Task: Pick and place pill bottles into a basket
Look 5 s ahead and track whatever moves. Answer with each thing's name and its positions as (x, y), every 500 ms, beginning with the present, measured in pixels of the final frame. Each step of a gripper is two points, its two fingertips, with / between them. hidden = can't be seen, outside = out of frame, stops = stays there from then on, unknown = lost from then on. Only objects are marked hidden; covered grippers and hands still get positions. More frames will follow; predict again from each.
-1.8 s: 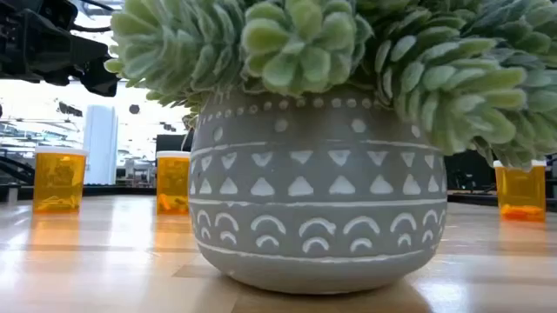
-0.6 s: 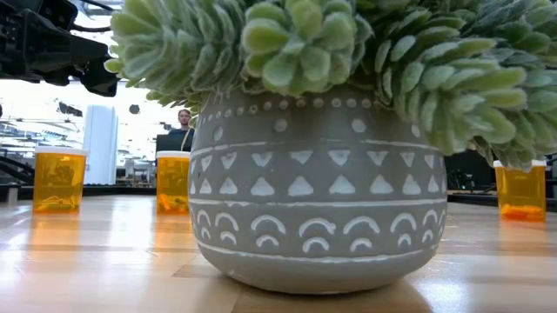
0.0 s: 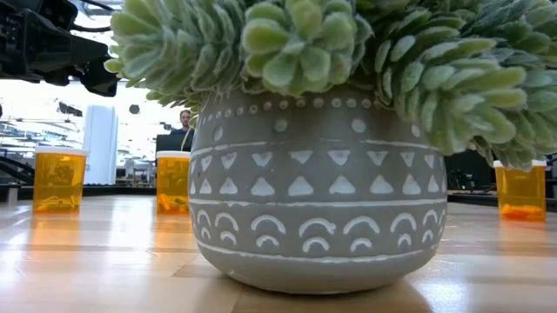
orange pill bottle with white cap: (59, 179) (59, 179) (59, 179) (59, 179) (59, 179) (61, 179) (62, 179) (62, 179) (82, 175) (102, 171) hidden
black robot gripper: (64, 85)/(112, 96) (70, 83)/(108, 105) (64, 76)/(93, 95) (53, 92)/(84, 112) (43, 109)/(76, 130) (40, 146)/(80, 158) (42, 158)/(83, 167) (33, 180)/(77, 178) (62, 180)/(91, 177) (103, 165)/(119, 164) (155, 116)/(172, 118)

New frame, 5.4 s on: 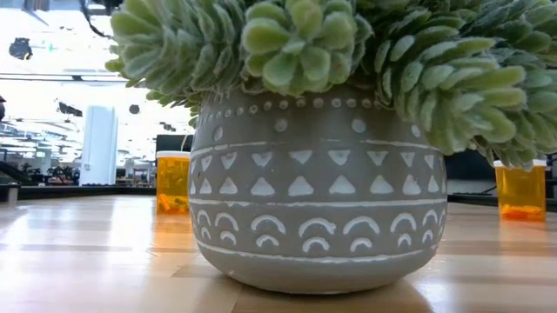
black robot gripper: (197, 77)/(214, 81) (229, 88)/(246, 91) (262, 99)/(278, 102) (289, 113)/(304, 115) (297, 124)/(319, 127) (293, 126)/(328, 130) (285, 119)/(323, 123) (263, 101)/(300, 107) (218, 83)/(252, 91) (172, 125)/(209, 131) (176, 113)/(212, 125)

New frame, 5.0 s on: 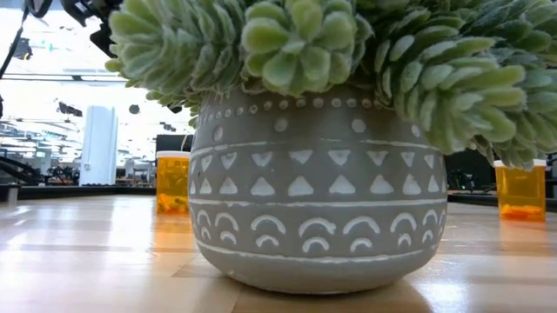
orange pill bottle with white cap: (178, 183) (178, 183) (178, 183) (178, 183) (178, 183) (185, 170) hidden hidden hidden hidden hidden
black robot gripper: (176, 113)/(212, 125) (139, 147)/(174, 162) (140, 161)/(173, 175) (166, 161)/(196, 171) (169, 181)/(192, 182) (180, 170)/(198, 170) (213, 127)/(229, 130) (245, 91)/(260, 95) (260, 78)/(276, 82) (269, 85)/(285, 88) (285, 104)/(300, 107)

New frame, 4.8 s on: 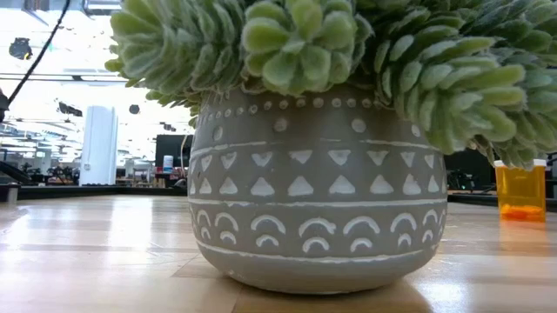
black robot gripper: (277, 94)/(292, 97) (297, 119)/(312, 123) (292, 122)/(326, 126) (282, 109)/(319, 114) (235, 96)/(271, 103) (207, 138)/(244, 144) (209, 168)/(245, 172) (225, 186)/(261, 187) (240, 183)/(275, 184) (245, 182)/(279, 182) (249, 183)/(272, 183)

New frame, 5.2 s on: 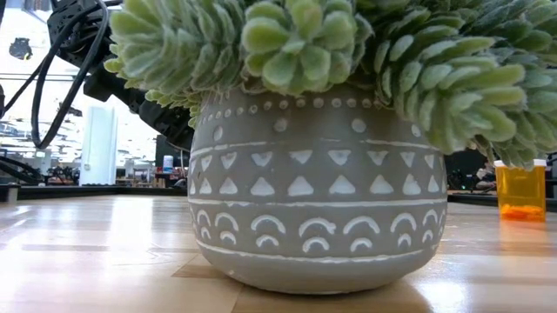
black robot gripper: (251, 183)/(268, 183) (256, 168)/(272, 169) (267, 146)/(284, 148) (279, 120)/(296, 123) (297, 113)/(313, 116) (323, 124)/(339, 127) (338, 135)/(358, 138) (336, 138)/(367, 141) (325, 127)/(360, 131) (292, 106)/(327, 111) (257, 110)/(292, 116)

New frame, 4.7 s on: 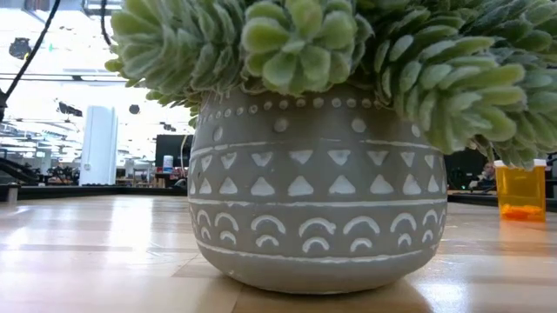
black robot gripper: (275, 97)/(310, 103) (245, 119)/(279, 125) (235, 145)/(270, 150) (231, 168)/(266, 172) (248, 181)/(283, 182) (286, 182)/(317, 184) (311, 183)/(335, 184) (312, 170)/(330, 171) (308, 135)/(325, 137) (306, 107)/(323, 110) (318, 130)/(334, 134)

